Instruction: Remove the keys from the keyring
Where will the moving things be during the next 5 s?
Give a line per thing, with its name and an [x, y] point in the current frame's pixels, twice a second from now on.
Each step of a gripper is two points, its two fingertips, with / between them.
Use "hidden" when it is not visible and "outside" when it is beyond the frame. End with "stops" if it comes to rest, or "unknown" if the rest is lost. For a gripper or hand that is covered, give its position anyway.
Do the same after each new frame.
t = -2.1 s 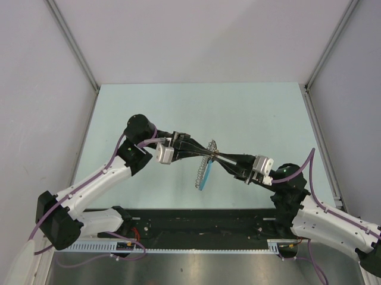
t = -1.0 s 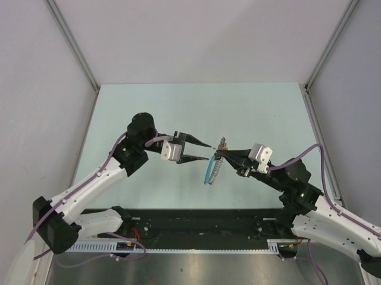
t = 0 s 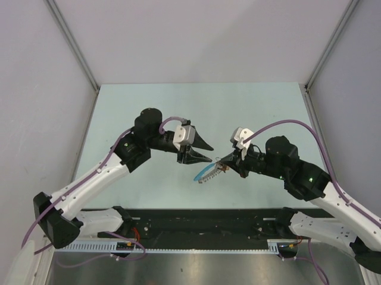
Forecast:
metal keyring with blue handle and keys: [212, 170] [215, 175] [215, 173] [214, 168] [220, 163] [222, 157] [220, 157] [216, 165] [219, 163] [222, 164] [222, 168]
robot's left gripper: [214, 151]/[213, 160] [220, 157]/[219, 162] [220, 162]/[220, 162] [219, 152]/[219, 152] [220, 146]/[220, 146] [221, 142]/[221, 142] [224, 140]/[224, 140] [224, 150]/[224, 150] stops
robot's right gripper: [221, 160]/[221, 160] [221, 162]/[221, 162] [221, 163]/[221, 163] [234, 152]/[242, 144] [234, 157]/[241, 149] [223, 162]/[228, 152] [226, 158]/[232, 148] [224, 156]/[230, 146] [225, 157]/[230, 150] [228, 160]/[230, 155] [225, 154]/[227, 149]

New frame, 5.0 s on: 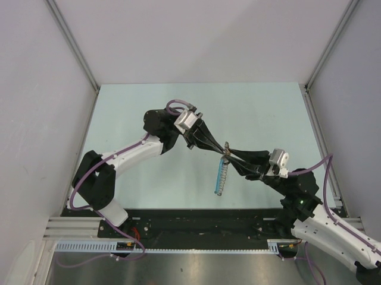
metal keyring with blue handle and keys: [223, 169] [218, 163] [219, 159] [228, 163] [229, 161] [226, 164] [225, 169] stops
robot's left gripper: [224, 152]/[224, 152] [224, 151]/[224, 151] [224, 141]/[218, 155] [217, 95]/[221, 121] [195, 111]/[204, 133] [212, 139]/[213, 147] [220, 150]/[220, 158] [224, 153]/[224, 161] [226, 155]/[226, 160] stops
robot's right gripper: [225, 154]/[227, 149] [224, 150]/[224, 150] [225, 145]/[225, 145] [231, 150]/[231, 150] [234, 145]/[234, 145] [229, 153]/[229, 153] stops

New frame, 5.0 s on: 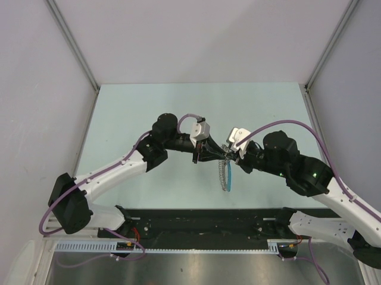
metal keyring with blue handle and keys: [225, 169] [226, 170] [221, 170] [217, 169] [214, 171] [213, 173] [211, 173] [214, 174] [221, 171] [212, 167] [216, 174]
robot's left gripper: [226, 155]/[226, 158] [226, 157]/[226, 157] [222, 158]/[222, 158] [220, 157]/[220, 157] [216, 160]/[216, 160] stops
robot's right gripper: [227, 155]/[227, 155] [226, 155]/[226, 155] [236, 159]/[243, 149] [227, 163]/[233, 154] [219, 167]/[223, 157] [217, 169]/[219, 161] [215, 171]/[217, 164] [214, 168]/[214, 167] [218, 164]/[218, 164] [223, 161]/[223, 161] [224, 162]/[224, 162]

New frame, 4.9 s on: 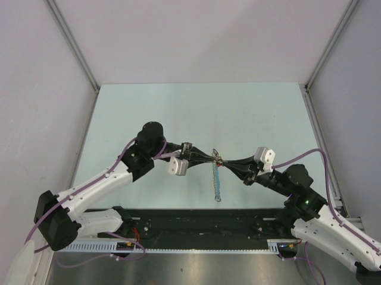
metal keyring with blue handle and keys: [217, 175] [215, 171] [214, 167] [211, 167] [215, 167] [215, 164] [214, 161] [216, 159] [217, 161] [218, 164] [212, 156]
robot's left gripper: [215, 160]/[215, 160] [215, 158]/[215, 158] [216, 156]/[216, 156] [214, 156]/[214, 156] [214, 156]/[214, 156] [215, 153]/[215, 153] [215, 149]/[215, 149] [216, 148]/[216, 148] [217, 150]/[217, 150] [218, 151]/[218, 151] [213, 148]/[213, 148]
robot's right gripper: [224, 162]/[224, 161] [222, 163]/[222, 163] [221, 161]/[221, 161] [219, 163]/[219, 163] [220, 164]/[220, 164] [218, 162]/[218, 162] [220, 157]/[220, 157] [223, 156]/[223, 156] [225, 160]/[225, 160] [225, 161]/[225, 161] [216, 164]/[216, 164]

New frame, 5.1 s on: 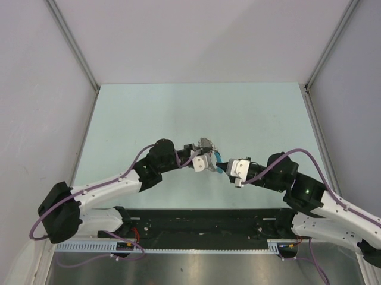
metal keyring with blue handle and keys: [211, 156] [214, 165] [215, 167] [215, 166] [214, 165] [214, 166] [214, 164] [213, 161] [212, 160] [210, 158] [210, 157]
robot's right gripper: [216, 163]/[216, 163] [225, 155]/[230, 146] [224, 159]/[225, 151] [223, 162]/[224, 153] [219, 161]/[220, 154] [218, 159]/[219, 155] [218, 157]/[218, 157] [214, 153]/[214, 153] [209, 151]/[209, 151] [209, 152]/[210, 151] [216, 152]/[222, 149]

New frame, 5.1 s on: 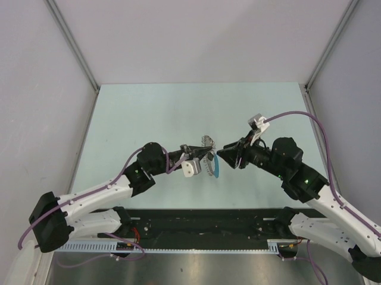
metal keyring with blue handle and keys: [210, 157] [213, 170] [211, 170] [211, 171] [213, 169] [217, 163] [216, 162] [217, 160] [216, 160] [218, 160] [220, 159]
robot's left gripper: [213, 149]/[213, 149] [213, 159]/[213, 159] [213, 161]/[213, 161] [213, 162]/[213, 162] [212, 160]/[212, 160] [202, 138]/[206, 150] [210, 140]/[213, 149] [214, 143]/[216, 149] [217, 146]/[217, 148] stops
robot's right gripper: [218, 152]/[223, 147] [221, 155]/[224, 147] [217, 164]/[218, 158] [214, 164]/[215, 159] [213, 160]/[213, 160] [218, 150]/[218, 150] [219, 148]/[219, 148] [219, 149]/[219, 149] [219, 148]/[219, 148] [222, 146]/[222, 146] [220, 144]/[220, 144]

